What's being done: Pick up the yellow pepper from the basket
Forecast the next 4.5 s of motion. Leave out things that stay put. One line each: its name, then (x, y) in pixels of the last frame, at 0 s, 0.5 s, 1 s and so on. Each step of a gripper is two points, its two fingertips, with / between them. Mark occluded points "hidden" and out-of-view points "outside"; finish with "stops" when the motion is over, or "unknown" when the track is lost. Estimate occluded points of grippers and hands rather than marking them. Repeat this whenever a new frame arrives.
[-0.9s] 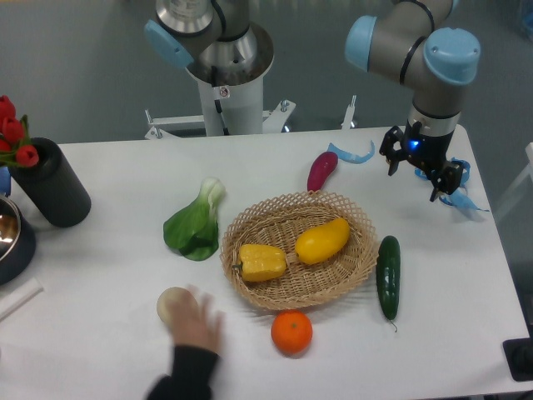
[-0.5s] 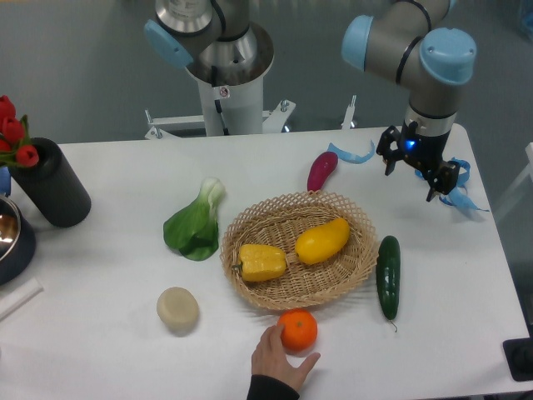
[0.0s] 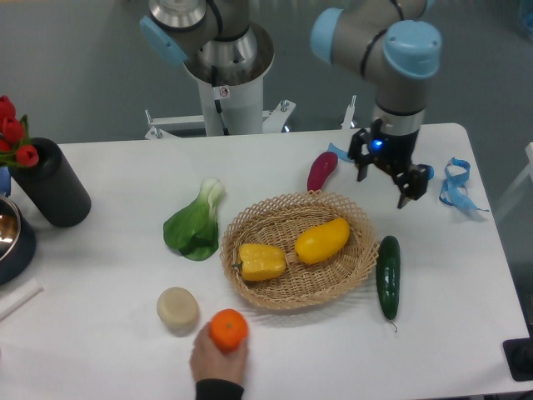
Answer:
yellow bell pepper: (261, 262) (261, 262) (261, 262) (261, 262) (261, 262) (261, 262) (276, 259) (295, 252) (336, 237) (379, 221)
gripper: (403, 203)/(364, 179) (342, 233)/(309, 205) (304, 263)/(278, 230) (284, 272)/(261, 236) (271, 279)/(250, 242) (266, 282)/(247, 247) (280, 264)/(273, 250) (296, 261)/(284, 249) (358, 237)/(348, 232) (394, 221)/(383, 216)

